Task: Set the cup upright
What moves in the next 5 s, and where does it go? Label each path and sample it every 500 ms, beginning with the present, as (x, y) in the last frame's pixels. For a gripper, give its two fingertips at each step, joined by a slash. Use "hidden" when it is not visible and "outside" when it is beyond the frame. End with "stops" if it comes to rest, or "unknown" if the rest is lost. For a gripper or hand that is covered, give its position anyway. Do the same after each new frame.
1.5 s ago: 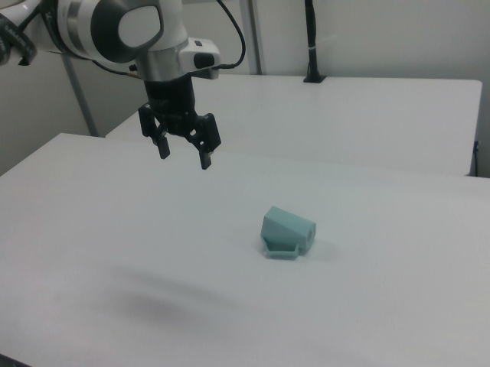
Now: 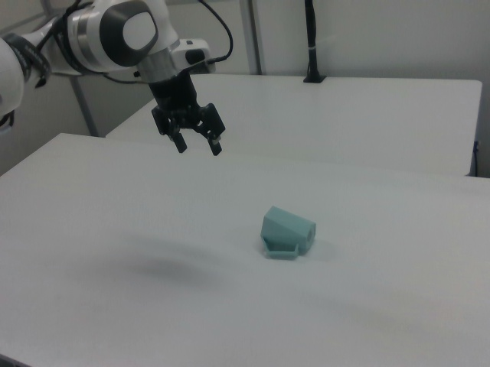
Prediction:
teal mug: (288, 232) (288, 232) (288, 232) (288, 232) (288, 232) (288, 232) (288, 232) (288, 232) (288, 232) (284, 226) (277, 217)
gripper: (216, 151)/(185, 148) (224, 150)/(202, 159) (229, 157)/(212, 176) (235, 172)/(221, 196) (253, 186)/(242, 207) (260, 197)/(250, 219) (274, 204)/(263, 226) (284, 206)/(274, 227) (287, 210)/(279, 225) (289, 214)/(287, 217) (286, 207)/(285, 209)

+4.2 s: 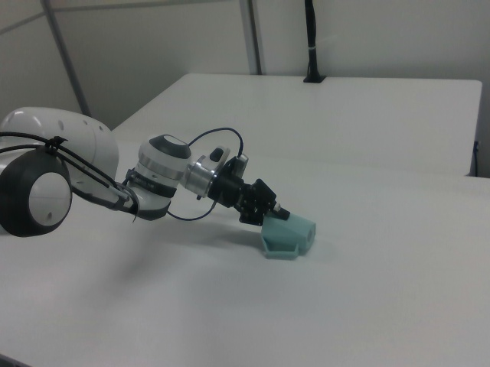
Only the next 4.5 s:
teal mug: (288, 232) (281, 223) (275, 214) (242, 189) (221, 198) (201, 213) (190, 222) stops
gripper: (287, 215)/(283, 224) (289, 214)/(287, 217) (281, 200)/(280, 202) (255, 177)/(253, 178) (212, 182)/(209, 181) (213, 210)/(211, 209) (203, 227)/(201, 225) (206, 229)/(201, 226) (206, 226)/(183, 215) (204, 188)/(180, 176)

